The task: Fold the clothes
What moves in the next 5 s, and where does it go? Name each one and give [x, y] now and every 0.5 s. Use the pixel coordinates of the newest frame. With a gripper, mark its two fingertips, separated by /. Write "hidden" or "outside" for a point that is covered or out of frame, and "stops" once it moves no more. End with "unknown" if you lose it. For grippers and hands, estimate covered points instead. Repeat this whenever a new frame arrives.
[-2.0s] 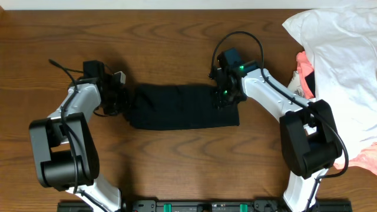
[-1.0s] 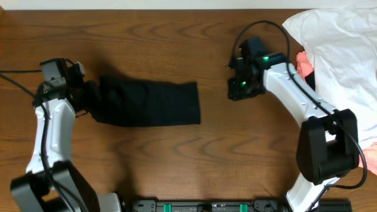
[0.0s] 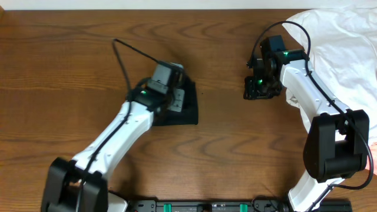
black garment: [173, 101] [174, 100] [174, 101] [173, 102] [178, 104] [182, 106] [182, 106] [183, 105] [186, 104] stops
robot's left gripper: [174, 93]/[175, 94] [180, 93]/[188, 95] [170, 85]/[188, 89] [162, 90]/[178, 91] [184, 106]/[196, 107] [164, 88]/[177, 88] [156, 93]/[170, 92] [158, 102]/[171, 101] [159, 102]/[172, 102] [154, 91]/[170, 90] [162, 95]/[177, 95]
robot's right gripper: [246, 96]/[253, 96] [246, 96]/[253, 96] [245, 97]/[253, 96] [246, 98]/[254, 97] [245, 98]/[254, 97] [226, 99]/[232, 98] [192, 117]/[196, 112] [195, 120]/[202, 116] [213, 108]/[222, 106] [213, 101]/[224, 97] [214, 95]/[221, 92]

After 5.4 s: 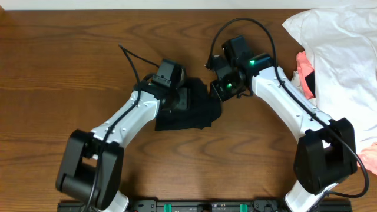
black garment: [186, 104] [186, 103] [185, 103] [183, 102] [182, 102] [181, 102] [181, 102] [182, 102] [183, 102] [179, 100] [144, 81]
robot's left gripper: [175, 98]/[190, 99] [180, 89]/[195, 90] [180, 89]/[194, 89] [176, 87]/[190, 87] [175, 87]/[190, 87] [165, 75]/[188, 76] [139, 96]/[166, 92] [141, 100]/[167, 97] [155, 103]/[175, 102] [167, 103]/[169, 103] [146, 69]/[149, 69]
robot's right gripper: [211, 95]/[217, 92] [210, 103]/[216, 100] [194, 109]/[199, 105] [195, 117]/[200, 113] [194, 125]/[200, 121] [191, 113]/[199, 107] [222, 92]/[236, 85] [233, 93]/[248, 88] stops

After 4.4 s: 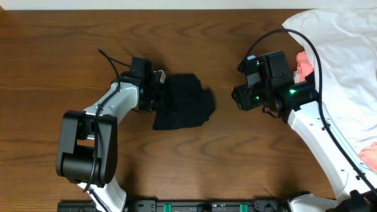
black garment: [183, 102] [149, 84] [111, 71] [85, 87] [71, 98] [68, 103] [68, 103] [68, 103] [68, 103] [65, 104] [52, 102]
robot's left gripper: [167, 103]/[169, 103] [152, 71]/[154, 71] [95, 71]/[97, 70] [64, 95]/[66, 93] [53, 112]/[58, 104] [51, 134]/[63, 109] [48, 78]/[63, 62] [64, 80]/[74, 69] [57, 83]/[68, 72] [54, 97]/[65, 85] [39, 100]/[52, 81]
robot's right gripper: [233, 95]/[248, 90] [234, 95]/[248, 90] [234, 98]/[249, 93] [234, 98]/[249, 93] [235, 99]/[249, 94] [235, 99]/[249, 94] [235, 100]/[249, 95] [236, 102]/[250, 97] stops

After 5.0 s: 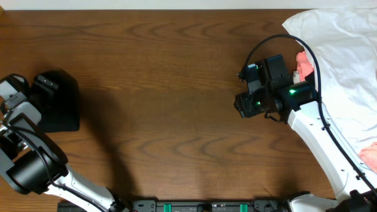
black garment: [52, 102] [54, 102] [75, 94] [75, 94] [75, 93] [74, 90] [72, 90] [71, 90] [70, 92] [67, 92] [64, 93]
robot's left gripper: [39, 100]/[52, 81] [49, 93]/[61, 77] [70, 82]/[84, 69] [38, 78]/[54, 61] [75, 69]/[84, 54] [92, 64]/[103, 51] [89, 73]/[102, 58] [80, 58]/[92, 45] [88, 93]/[96, 77] [74, 87]/[81, 73] [50, 92]/[58, 73]
robot's right gripper: [236, 104]/[251, 99] [236, 104]/[251, 99] [237, 105]/[252, 100] [237, 105]/[253, 100] [236, 104]/[253, 98] [237, 106]/[253, 100] [238, 109]/[255, 103] stops

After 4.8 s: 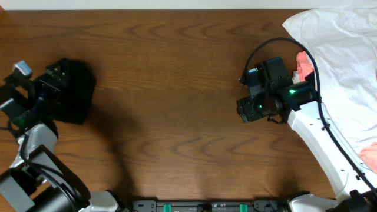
robot's left gripper: [55, 73]/[66, 61] [47, 108]/[52, 88] [45, 103]/[49, 84] [49, 93]/[60, 75] [86, 101]/[112, 90] [93, 114]/[121, 105] [85, 117]/[121, 117] [85, 120]/[121, 120] stops
robot's right gripper: [239, 110]/[257, 104] [239, 112]/[257, 106] [239, 113]/[258, 106] [230, 106]/[256, 96] [244, 82]/[272, 78] [256, 83]/[286, 80] [284, 114]/[322, 112] [276, 147]/[309, 146] [276, 148]/[310, 147] [276, 142]/[310, 140] [270, 120]/[303, 115]

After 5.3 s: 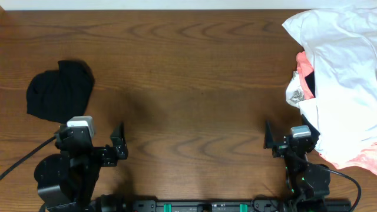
robot's left gripper: [85, 120]/[121, 120] [85, 120]/[121, 120] [85, 120]/[121, 120] [85, 120]/[121, 120] [85, 120]/[121, 120] [85, 121]/[122, 121] [92, 126]/[127, 127] [92, 112]/[126, 113] [101, 117]/[132, 118] [104, 117]/[135, 119] [104, 117]/[135, 119]

